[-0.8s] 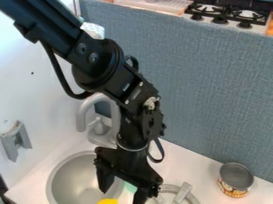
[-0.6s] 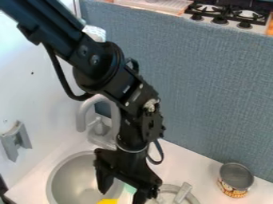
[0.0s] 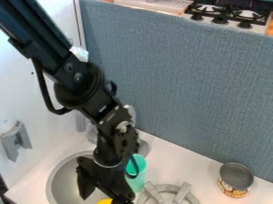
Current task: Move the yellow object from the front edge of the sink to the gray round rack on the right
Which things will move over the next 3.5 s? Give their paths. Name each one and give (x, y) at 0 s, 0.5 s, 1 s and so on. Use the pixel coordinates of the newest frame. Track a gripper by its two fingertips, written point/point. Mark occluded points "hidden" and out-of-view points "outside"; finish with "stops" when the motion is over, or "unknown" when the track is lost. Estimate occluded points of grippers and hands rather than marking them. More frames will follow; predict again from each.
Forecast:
yellow object: (107, 202) (107, 202) (107, 202) hidden hidden hidden (156, 199) (164, 202)
black robot gripper: (84, 199)/(114, 202) (80, 202)/(108, 202) (82, 202)/(108, 202) (88, 202)/(112, 202) (106, 202)/(130, 202) (126, 201)/(151, 202) (142, 201)/(167, 202) (148, 202)/(173, 202)

